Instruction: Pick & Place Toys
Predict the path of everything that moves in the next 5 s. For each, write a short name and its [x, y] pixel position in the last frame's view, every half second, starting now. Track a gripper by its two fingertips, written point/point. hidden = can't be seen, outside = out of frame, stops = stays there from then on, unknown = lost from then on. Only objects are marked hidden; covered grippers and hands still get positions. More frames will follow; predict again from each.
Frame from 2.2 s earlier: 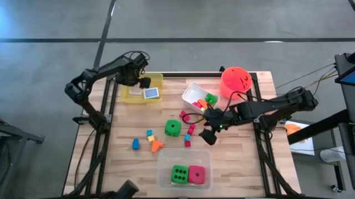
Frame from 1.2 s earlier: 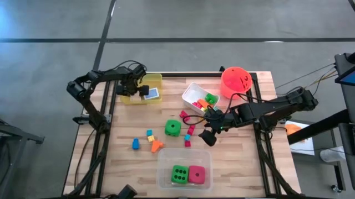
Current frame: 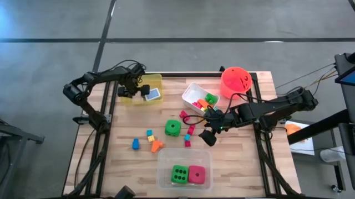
large blue toy block: [135, 144] [135, 144] [135, 144] [135, 144] [135, 144] [135, 144] [135, 144] [135, 144] [135, 144] hidden [158, 127]
robot's left gripper: [133, 98]/[143, 98] [131, 96]/[142, 95] [130, 98]/[141, 99] [137, 104]/[147, 107] [141, 123]/[150, 130] [129, 135]/[141, 139] [128, 143]/[141, 144] [130, 146]/[142, 146] [134, 146]/[138, 146] [143, 143]/[146, 143] [159, 130]/[159, 132]
robot's right gripper: [199, 136]/[204, 127] [199, 136]/[204, 127] [197, 135]/[203, 126] [190, 125]/[195, 118] [181, 126]/[185, 117] [177, 125]/[181, 115] [180, 125]/[184, 115] [182, 128]/[185, 117] [182, 128]/[186, 117] [184, 130]/[185, 118] [172, 126]/[173, 114]

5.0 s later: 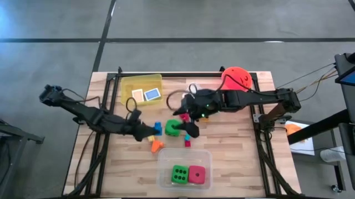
large blue toy block: [158, 128] [161, 117] [164, 112] [168, 111] [169, 111] [170, 111] [170, 111] [176, 106] [184, 99] hidden [210, 102]
robot's left gripper: [158, 131]/[159, 133] [163, 118]/[164, 120] [167, 115]/[167, 117] [170, 113]/[170, 115] [171, 112]/[171, 113] [171, 112]/[171, 114] [171, 113]/[172, 116] [171, 116]/[172, 119] [165, 122]/[170, 124] stops
robot's right gripper: [173, 127]/[174, 115] [165, 115]/[169, 108] [164, 110]/[169, 104] [164, 109]/[169, 103] [166, 107]/[167, 105] [166, 108]/[167, 106] [166, 108]/[167, 106] [171, 104]/[172, 102] [189, 91]/[191, 89] [203, 95]/[205, 94] [204, 99]/[206, 98]

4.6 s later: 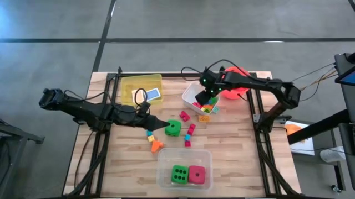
robot's right gripper: [202, 97]/[205, 95] [204, 100]/[206, 98] [204, 102]/[206, 100] [203, 103]/[205, 101] [201, 106]/[206, 101] [201, 106]/[206, 100] [207, 109]/[213, 103] [213, 113]/[219, 109] [214, 111]/[214, 111] [210, 107]/[210, 107] [211, 107]/[212, 107]

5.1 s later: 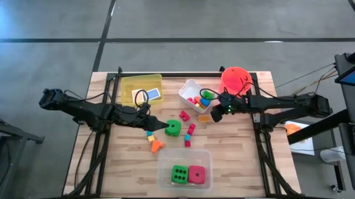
small teal brick: hidden [215, 110] [215, 110] hidden hidden hidden hidden hidden [209, 99] hidden hidden
robot's right gripper: [212, 108]/[213, 108] [214, 112]/[218, 108] [213, 113]/[218, 108] [214, 112]/[217, 108] [212, 112]/[216, 108] [213, 112]/[215, 110] [214, 117]/[215, 115] [214, 118]/[216, 116] [208, 103]/[209, 101] [194, 99]/[196, 97] [198, 104]/[199, 102]

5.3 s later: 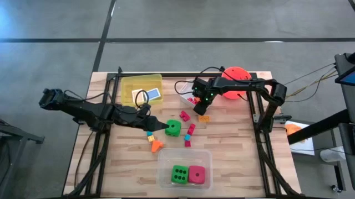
robot's right gripper: [200, 108]/[201, 106] [200, 108]/[201, 106] [198, 109]/[202, 103] [198, 106]/[201, 101] [208, 109]/[211, 104] [209, 116]/[214, 113] [206, 120]/[211, 118] [203, 121]/[208, 119] [202, 119]/[208, 118] [201, 119]/[206, 117] [201, 118]/[202, 118]

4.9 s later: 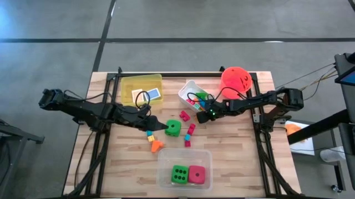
orange rectangular brick: [201, 118] [199, 122] [197, 124] [197, 124] [196, 125] hidden hidden hidden [195, 88] hidden hidden
robot's left gripper: [162, 128]/[168, 128] [162, 128]/[168, 128] [162, 128]/[168, 128] [161, 128]/[168, 128] [161, 128]/[167, 128] [160, 128]/[167, 128] [159, 132]/[166, 132] [159, 131]/[166, 132] [156, 131]/[164, 133] [152, 131]/[161, 133] [152, 131]/[161, 133]
robot's right gripper: [201, 119]/[204, 118] [202, 121]/[202, 121] [200, 124]/[201, 124] [200, 130]/[200, 126] [197, 128]/[194, 120] [199, 131]/[194, 123] [199, 129]/[197, 126] [199, 130]/[197, 126] [193, 105]/[194, 101] [190, 91]/[192, 89] [193, 96]/[195, 94]

